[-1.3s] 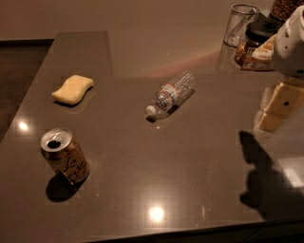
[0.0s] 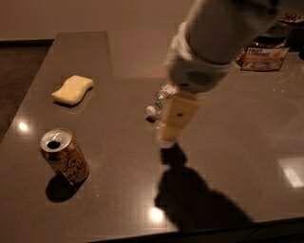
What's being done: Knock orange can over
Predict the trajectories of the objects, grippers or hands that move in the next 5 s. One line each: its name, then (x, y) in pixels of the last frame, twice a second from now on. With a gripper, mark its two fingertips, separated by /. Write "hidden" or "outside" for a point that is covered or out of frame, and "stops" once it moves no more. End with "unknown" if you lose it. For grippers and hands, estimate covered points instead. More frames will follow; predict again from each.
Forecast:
orange LaCroix can: (65, 157) (65, 157) (65, 157) (65, 157) (65, 157) (64, 159) (64, 160) (63, 162) (64, 163) (82, 142) (105, 124)
robot gripper: (165, 144)/(170, 65) (134, 159)/(137, 80) (103, 173)/(105, 95) (79, 185)/(81, 106) (71, 181)/(70, 115) (63, 176)/(63, 128) (59, 189)/(56, 119) (52, 179)/(50, 135) (52, 174)/(49, 140) (68, 151)/(67, 121) (89, 133)/(88, 106)

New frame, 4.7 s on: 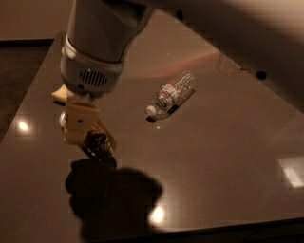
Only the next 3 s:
orange LaCroix can: (88, 135) (109, 123) (120, 117) (122, 119) (125, 120) (125, 122) (119, 127)
robot gripper: (73, 143)/(73, 115) (92, 131)/(92, 105) (103, 127)/(102, 103) (105, 130)/(105, 104) (108, 133)/(107, 105) (111, 139)/(108, 105) (113, 150)/(107, 99)

